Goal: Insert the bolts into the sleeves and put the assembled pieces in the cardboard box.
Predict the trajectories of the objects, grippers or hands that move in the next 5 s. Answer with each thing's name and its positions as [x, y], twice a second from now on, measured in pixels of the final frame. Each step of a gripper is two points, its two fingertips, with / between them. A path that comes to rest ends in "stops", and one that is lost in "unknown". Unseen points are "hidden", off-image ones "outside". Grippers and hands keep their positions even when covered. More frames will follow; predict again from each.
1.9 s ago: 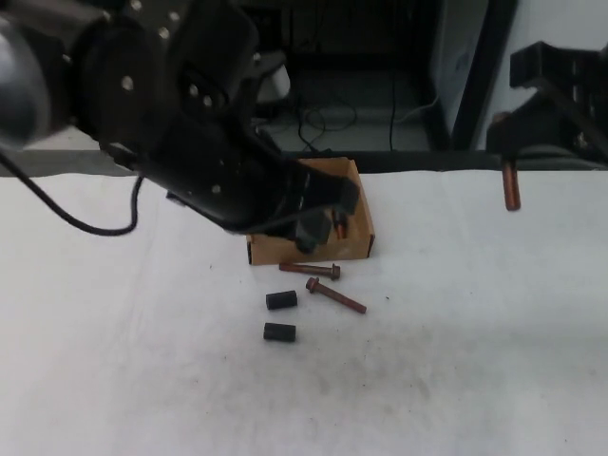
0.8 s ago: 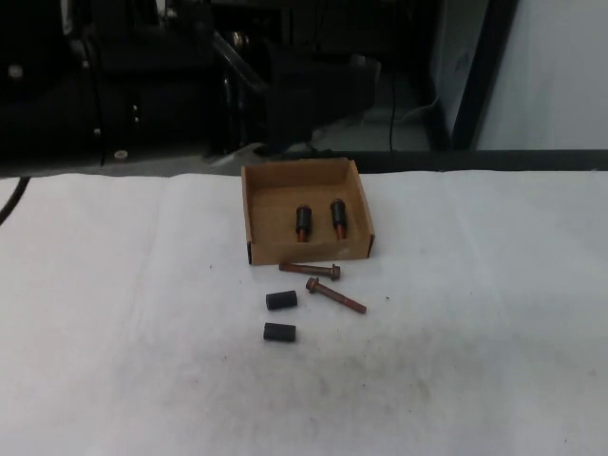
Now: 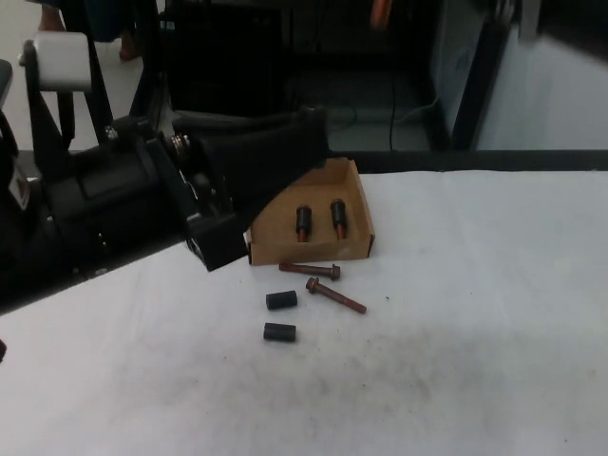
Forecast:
rusty bolt: [383, 4] [367, 66] [361, 87] [356, 109] [352, 121] [352, 119] [352, 116] [351, 114] [351, 112] [351, 113] [344, 129]
black sleeve: [312, 138] [325, 203] [318, 210] [312, 216] [311, 220] [320, 222] [328, 223] [331, 222] [332, 221] stops
robot's left gripper: [300, 132]/[315, 139] [313, 191]/[326, 204] [288, 224]/[302, 238] [293, 221]/[306, 235] [300, 215]/[311, 229] [337, 238]/[348, 254] [319, 219]/[331, 233] [317, 204]/[329, 218] [321, 212]/[332, 226] [323, 215]/[333, 229] [323, 208]/[332, 222]
robot's right gripper: outside [361, 36]/[369, 35] [365, 70]/[372, 69] [351, 82]/[357, 80] [346, 79]/[351, 77] [343, 81]/[347, 79] [344, 77]/[348, 74] [344, 78]/[347, 76] [344, 71]/[348, 68] [344, 73]/[348, 69] [341, 82]/[345, 78]

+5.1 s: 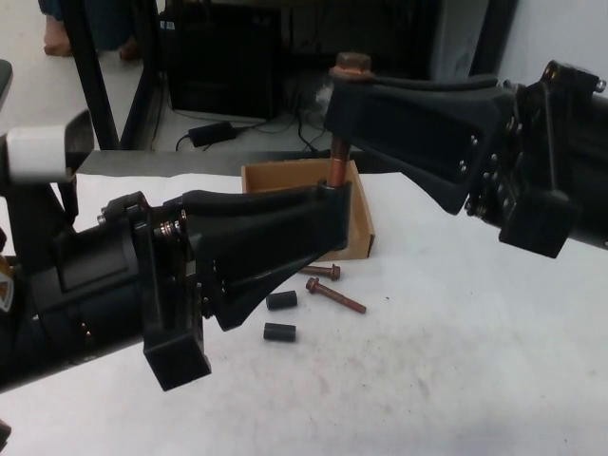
rusty bolt: [343, 132] [337, 169] [336, 188] [332, 223] [313, 218] [271, 155] [297, 159] [286, 135] [286, 149] [289, 174] [299, 177]
black sleeve: [333, 216] [334, 217] [334, 221] [332, 225] [314, 205] [272, 147] [298, 153] [287, 127] [287, 141] [290, 166] [300, 169]
robot's left gripper: [323, 207]/[332, 222] [322, 204]/[331, 219] [323, 211]/[331, 225] [325, 220]/[333, 235] [275, 203]/[289, 209] [245, 159]/[264, 157] [285, 166]/[303, 163] [279, 120]/[295, 113] [288, 167]/[303, 161] [285, 199]/[300, 195] [296, 171]/[310, 165]
robot's right gripper: [338, 90]/[342, 86] [327, 131]/[330, 127] [322, 155]/[326, 151] [315, 181]/[324, 167] [373, 30]/[371, 30] outside outside outside outside stops

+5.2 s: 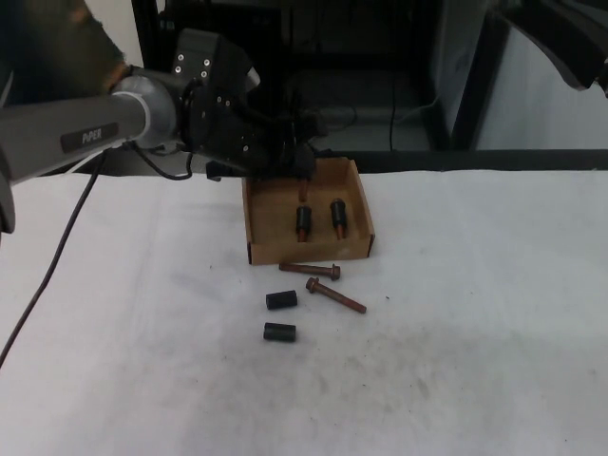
rusty bolt: [304, 173] [285, 187] [271, 202] [274, 215] [286, 222] stops
black sleeve: [305, 165] [287, 180] [273, 194] [276, 208] [288, 217] stops
robot's left gripper: [301, 171]/[314, 166] [283, 180]/[296, 175] [268, 197]/[282, 194] [266, 208]/[281, 205] [266, 207]/[291, 201] [269, 146]/[296, 142] [250, 116]/[280, 124] [260, 157]/[282, 177] [266, 278]/[274, 305] [270, 298]/[272, 328] [272, 304]/[272, 334]
robot's right gripper: outside outside outside outside outside outside [481, 36]/[458, 67] [501, 45]/[483, 76] [520, 4]/[498, 37] stops

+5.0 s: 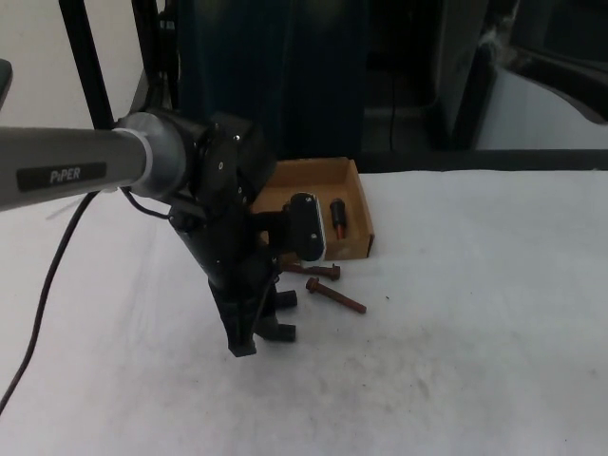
black sleeve: [279, 333] [279, 333] hidden hidden [269, 229] [254, 151] [239, 141] [217, 29] [205, 10] stops
robot's left gripper: [272, 304]/[272, 334] [293, 332]/[293, 362] [292, 340]/[293, 361] [278, 312]/[281, 329] [259, 188]/[275, 200] [262, 127]/[282, 129] [247, 127]/[269, 123] outside outside stops
robot's right gripper: [520, 5]/[500, 32] [520, 6]/[500, 31] [521, 12]/[499, 36] [522, 13]/[498, 40] [485, 202]/[496, 211] [442, 293]/[467, 285] [388, 253]/[411, 240] [345, 296]/[361, 276] [325, 288]/[339, 265] [320, 293]/[334, 271] [322, 307]/[332, 291]

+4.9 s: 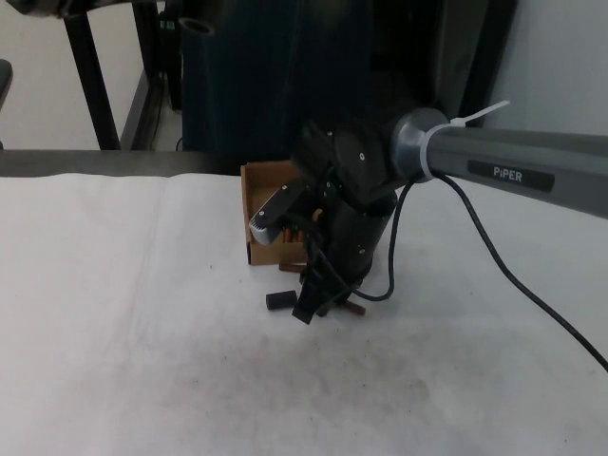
black sleeve: [201, 12] [201, 12] [180, 5] [160, 17] [203, 104] [261, 209] [320, 314] [333, 304] [333, 278] [333, 262] [343, 278]
rusty bolt: [335, 297] [350, 289] [327, 223] [373, 70] [389, 70] [393, 112] [397, 154] [381, 139] [380, 142] [388, 128] [384, 133]
robot's left gripper: outside outside outside outside [266, 158]/[290, 165] [293, 194]/[313, 206] [318, 280]/[336, 301] [338, 274]/[358, 300] [333, 239]/[354, 264] [333, 223]/[354, 247] [343, 237]/[363, 263]
robot's right gripper: [320, 310]/[332, 290] [346, 292]/[351, 285] [326, 234]/[333, 230] [340, 79]/[351, 76] outside [467, 69]/[474, 68] [394, 141]/[399, 137] [375, 118]/[378, 114] [373, 121]/[376, 117] [381, 104]/[383, 101] [383, 98]/[383, 95]

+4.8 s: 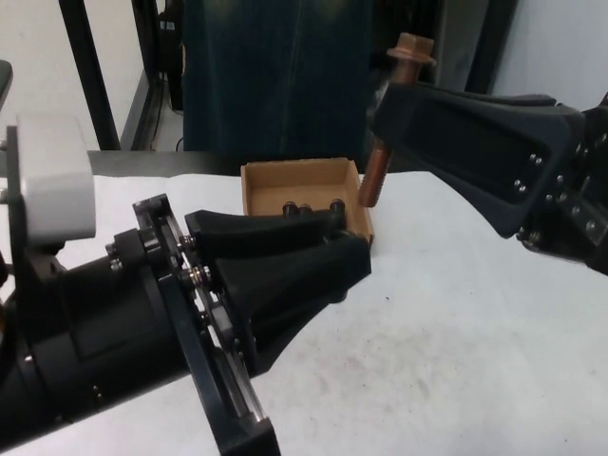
black sleeve: [337, 267] [351, 294] [352, 294] [351, 294] [349, 294] [346, 291] [341, 281] [344, 289] [347, 298] [350, 304] [356, 317]
rusty bolt: [393, 119] [371, 154] [362, 183] [361, 186] [360, 189] [358, 194] [354, 207] [353, 219] [352, 231] [352, 238] [362, 264]
robot's left gripper: [334, 225]/[355, 249] [352, 252]/[371, 278] [356, 253]/[374, 281] [358, 260]/[376, 288] [352, 254]/[371, 281] [346, 246]/[366, 273] [334, 230]/[353, 257] [333, 230]/[353, 257] [348, 252]/[366, 276] [354, 262]/[371, 284] [357, 272]/[374, 297]
robot's right gripper: [386, 92]/[387, 90] [368, 120]/[367, 116] [355, 153]/[354, 147] [347, 174]/[347, 167] [347, 174]/[348, 167] [348, 168]/[349, 159] [346, 177]/[346, 167] [342, 193]/[342, 183] [337, 210]/[337, 201] [337, 223]/[337, 215] [335, 239]/[335, 215]

